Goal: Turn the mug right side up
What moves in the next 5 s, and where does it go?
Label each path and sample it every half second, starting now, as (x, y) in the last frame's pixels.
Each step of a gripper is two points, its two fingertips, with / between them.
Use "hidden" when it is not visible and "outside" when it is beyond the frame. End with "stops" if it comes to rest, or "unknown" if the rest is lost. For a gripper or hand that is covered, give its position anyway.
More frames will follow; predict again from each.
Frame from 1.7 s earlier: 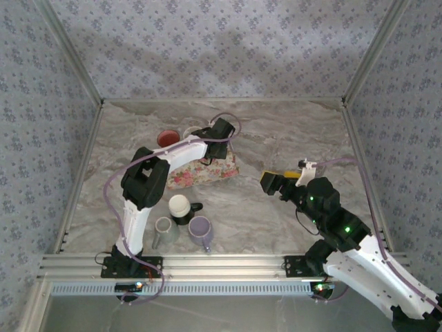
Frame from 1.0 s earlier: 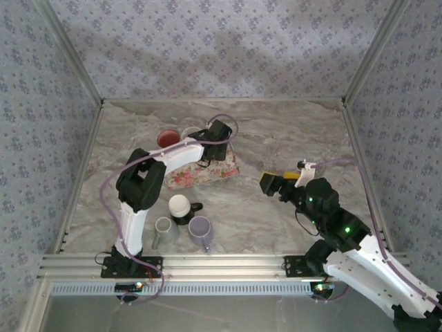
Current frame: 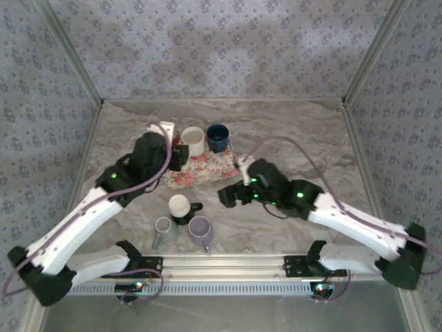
purple mug: (201, 231) (201, 231) (201, 231) (201, 231) (202, 232) (202, 232) (204, 231) (212, 228) (223, 216) (239, 187) (245, 155)
robot's left gripper: (171, 144)/(185, 146) (132, 150)/(147, 149) (129, 150)/(144, 149) (126, 149)/(142, 148) (125, 149)/(141, 148) (126, 149)/(141, 148) (127, 149)/(142, 148) (127, 149)/(143, 148) (131, 150)/(146, 149) (164, 151)/(183, 157) (201, 159)/(213, 164)
robot's right gripper: (222, 191)/(244, 179) (185, 210)/(207, 195) (187, 227)/(210, 214) (188, 231)/(211, 218) (188, 230)/(210, 217) (191, 235)/(212, 218) (193, 232)/(215, 218) (200, 228)/(219, 217) (211, 218)/(230, 207) (236, 181)/(255, 182) (246, 147)/(261, 151)

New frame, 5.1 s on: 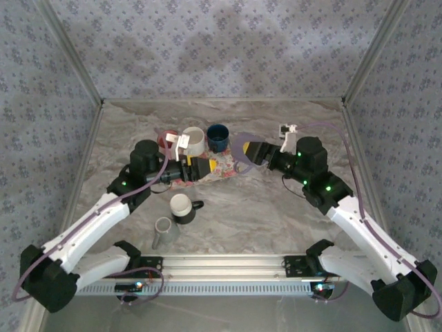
purple mug: (246, 149) (242, 143) (236, 143) (234, 143) (227, 144) (218, 152) (219, 161) (222, 160) (225, 160) stops
robot's left gripper: (206, 162)/(215, 163) (221, 157)/(220, 156) (230, 159)/(227, 159) (231, 160)/(230, 160) (225, 162)/(224, 162) (208, 163)/(209, 164) (215, 177)/(217, 178) (220, 171)/(223, 172) (219, 172)/(222, 173) (220, 171)/(223, 172) (219, 170)/(226, 172)
robot's right gripper: (246, 145)/(259, 148) (242, 139)/(252, 140) (235, 139)/(243, 139) (233, 138)/(240, 137) (233, 143)/(244, 141) (247, 149)/(264, 147) (255, 154)/(273, 154) (257, 161)/(276, 161) (259, 165)/(279, 163) stops

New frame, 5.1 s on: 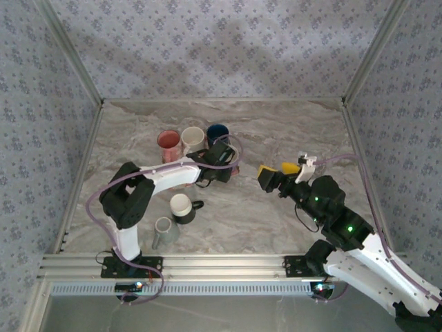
robot's left gripper: (218, 169)/(226, 172) (208, 151)/(217, 154) (144, 154)/(157, 157) (115, 157)/(129, 157) (118, 156)/(131, 156) (119, 156)/(133, 156) (121, 156)/(135, 156) (121, 156)/(136, 156) (113, 157)/(127, 157) stops
robot's right gripper: (260, 167)/(281, 165) (255, 167)/(277, 163) (203, 201)/(213, 175) (183, 215)/(178, 189) (181, 220)/(176, 195) (178, 218)/(173, 194) (184, 219)/(180, 196) (186, 215)/(185, 188) (181, 218)/(183, 193) (178, 215)/(181, 190) (179, 213)/(181, 187)

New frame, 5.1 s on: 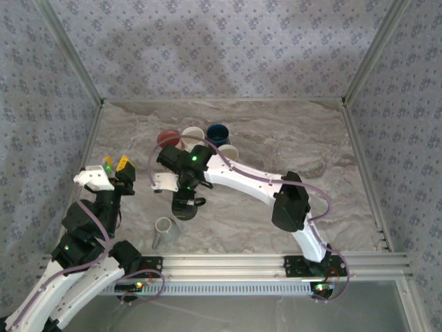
black and white mug: (185, 205) (185, 205) (185, 205) (185, 205) (185, 205) (196, 197) (227, 163) (248, 136) (250, 135) (244, 139) (231, 141)
robot's left gripper: (112, 157)/(126, 156) (113, 157)/(127, 156) (113, 157)/(128, 156) (114, 157)/(128, 156) (115, 157)/(129, 156) (124, 155)/(138, 156) (157, 148)/(177, 155) (210, 154)/(220, 163) (233, 154)/(232, 164) (239, 156)/(236, 160) (236, 163)/(236, 165)
robot's right gripper: (179, 210)/(181, 185) (176, 211)/(178, 187) (178, 210)/(180, 186) (185, 214)/(186, 193) (185, 212)/(186, 195) (194, 206)/(197, 189) (222, 169)/(235, 157) (248, 137)/(257, 134) (249, 137)/(252, 136) (243, 144)/(242, 141) (243, 151)/(244, 144)

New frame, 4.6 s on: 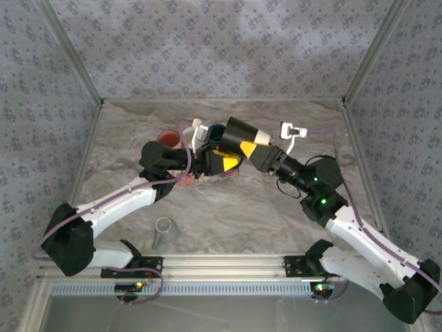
black and white mug: (242, 140) (228, 141) (214, 147) (200, 160) stops
robot's left gripper: (239, 159)/(237, 161) (233, 164)/(233, 166) (204, 162)/(206, 163) (192, 177)/(195, 177) (197, 173)/(200, 173) (198, 174)/(201, 175) (196, 168)/(205, 171) (184, 161)/(195, 164) (123, 154)/(137, 155) (107, 167)/(124, 165) (107, 166)/(124, 165)
robot's right gripper: (242, 144)/(242, 141) (246, 153)/(250, 144) (259, 157)/(276, 150) (257, 162)/(274, 154) (261, 169)/(278, 160) (259, 173)/(277, 163) (258, 174)/(278, 163) (236, 181)/(253, 160) (185, 216)/(176, 189) (175, 230)/(159, 208) (173, 239)/(158, 218)

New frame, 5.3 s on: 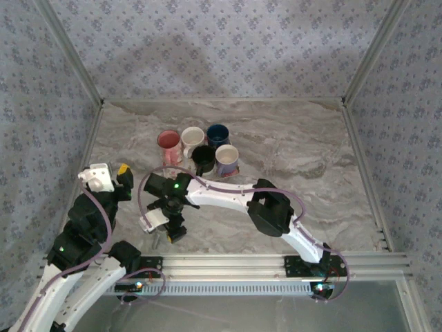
gray mug: (166, 231) (165, 230) (169, 226) (191, 205) (216, 181) (231, 171) (239, 175) (244, 179) (245, 179) (238, 175) (224, 165)
robot's left gripper: (108, 166)/(125, 165) (109, 166)/(126, 164) (110, 166)/(127, 164) (127, 153)/(147, 155) (184, 152)/(196, 152) (213, 162)/(216, 153) (222, 178)/(223, 170) (231, 189)/(231, 186) (234, 188)/(234, 187) (231, 190)/(231, 189) (205, 171)/(205, 170)
robot's right gripper: (170, 239)/(156, 219) (169, 239)/(158, 224) (171, 237)/(161, 222) (194, 216)/(188, 196) (220, 190)/(218, 175) (230, 183)/(233, 168) (236, 188)/(238, 174) (240, 192)/(243, 178) (242, 189)/(245, 176) (237, 199)/(238, 178) (240, 211)/(243, 183)

